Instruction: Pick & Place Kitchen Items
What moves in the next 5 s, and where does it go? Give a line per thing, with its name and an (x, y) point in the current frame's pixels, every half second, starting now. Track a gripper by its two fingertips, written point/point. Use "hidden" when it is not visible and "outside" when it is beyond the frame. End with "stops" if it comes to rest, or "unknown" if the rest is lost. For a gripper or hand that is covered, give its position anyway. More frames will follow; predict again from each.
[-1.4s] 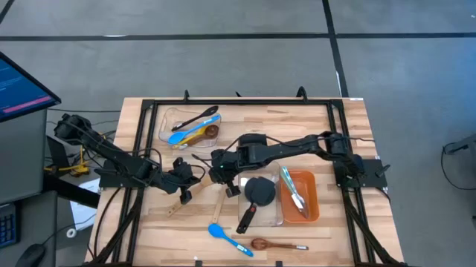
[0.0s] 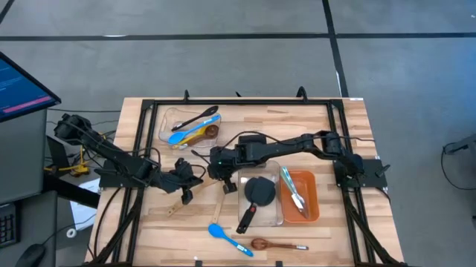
robot's left gripper: (203, 182)/(203, 182) (206, 177)/(206, 177) (210, 176)/(210, 177) (219, 176)/(219, 176) (222, 175)/(222, 175) (230, 183)/(230, 183) (224, 178)/(224, 179) (222, 179)/(222, 179) (223, 186)/(223, 187) (241, 165)/(241, 165) (246, 200)/(246, 200)
robot's right gripper: (212, 176)/(212, 176) (224, 174)/(224, 174) (245, 173)/(245, 173) (261, 158)/(261, 158) (273, 147)/(273, 147) (284, 149)/(284, 149) (291, 145)/(291, 145) stops

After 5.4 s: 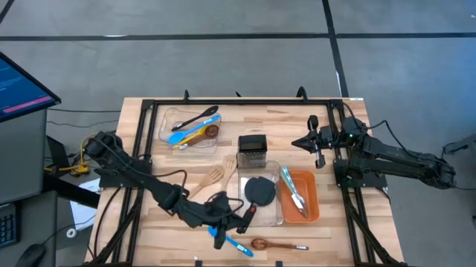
wooden slotted spoon: (198, 190) (198, 190) (198, 190) (198, 190) (198, 190) (198, 190) (198, 190) (198, 190) (196, 184) (195, 181) (194, 179)
robot's left gripper: (248, 221)/(248, 221) (230, 223)/(230, 223) (222, 196)/(222, 196) (220, 194)/(220, 194) (215, 183)/(215, 183) (216, 177)/(217, 182) (214, 174)/(217, 182) (214, 172)/(217, 177) (216, 175)/(216, 175) stops

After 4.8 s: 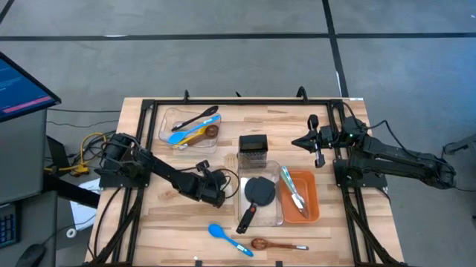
wooden slotted spoon: (195, 181) (193, 177) (190, 173) (181, 160) (172, 148) (176, 138) (176, 138) (177, 139) (179, 138) (181, 137) (185, 136)
yellow utensil: (193, 136) (193, 136) (193, 136) (193, 136) (193, 136) (193, 136) (193, 136) (189, 136) (185, 137) stops
dark brown wooden ladle: (202, 136) (202, 136) (202, 136) (202, 136) (202, 136) (202, 136) (202, 136) (197, 137) (193, 138) stops
robot's left gripper: (220, 177)/(220, 177) (219, 170)/(219, 170) (219, 165)/(219, 165) (215, 151)/(215, 151) (204, 129)/(204, 129) (205, 117)/(205, 117) (203, 120)/(203, 120) (202, 123)/(203, 123) (203, 126)/(203, 126) (205, 127)/(205, 127) (203, 122)/(206, 125)

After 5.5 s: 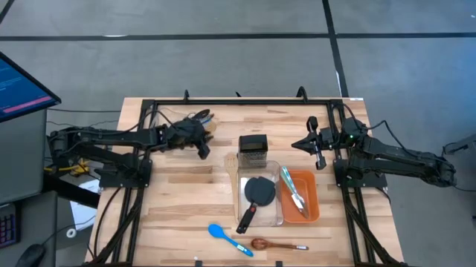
wooden slotted spoon: (188, 135) (189, 135) (190, 134) (192, 128) (191, 121) stops
black spoon: (189, 119) (189, 119) (188, 118) (185, 114) (181, 110) stops
blue spoon: (183, 131) (183, 131) (183, 130) (182, 125) (181, 119) stops
dark brown wooden ladle: (190, 139) (190, 139) (191, 138) (191, 133) (192, 127) stops
robot's left gripper: (210, 132)/(213, 135) (215, 169)/(215, 169) (200, 158)/(200, 159) (208, 146)/(208, 146) (224, 144)/(224, 144) (233, 156)/(233, 156) (233, 152)/(233, 152) (233, 144)/(233, 144) (232, 142)/(232, 142) (232, 156)/(232, 156) (231, 160)/(231, 160)

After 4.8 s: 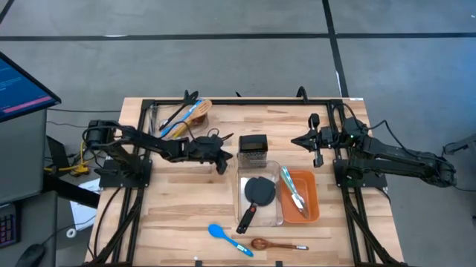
robot's left gripper: (232, 155)/(232, 155) (232, 171)/(233, 171) (235, 172)/(235, 172) (222, 177)/(222, 177) (215, 196)/(215, 196) (217, 189)/(217, 189) (219, 176)/(219, 176) stops
robot's right gripper: (291, 140)/(291, 140) (291, 140)/(291, 140) (291, 141)/(291, 141) (291, 141)/(291, 141) (291, 142)/(291, 142) (293, 140)/(293, 140) (286, 152)/(286, 152) (291, 186)/(291, 186) (289, 224)/(289, 224) (288, 242)/(288, 242) (293, 249)/(293, 249)

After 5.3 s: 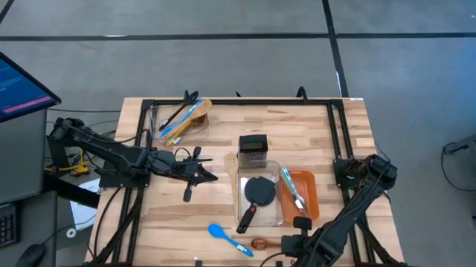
orange container: (299, 197) (299, 197) (299, 197) (299, 196) (300, 195) (302, 197) (302, 197) (302, 197) (303, 190) (303, 179) (303, 177)
metal tongs with green tips: (295, 192) (295, 192) (295, 192) (295, 192) (295, 192) (296, 192) (296, 192) (296, 192) (296, 186) (296, 175) (296, 173)
robot's right gripper: (292, 248)/(292, 248) (294, 243)/(294, 243) (289, 247)/(290, 242) (288, 250)/(289, 244) (292, 249)/(293, 243) (289, 253)/(290, 247) (291, 251)/(292, 244) (296, 241)/(297, 238) (299, 223)/(299, 223) (301, 202)/(301, 202) (294, 249)/(294, 249)

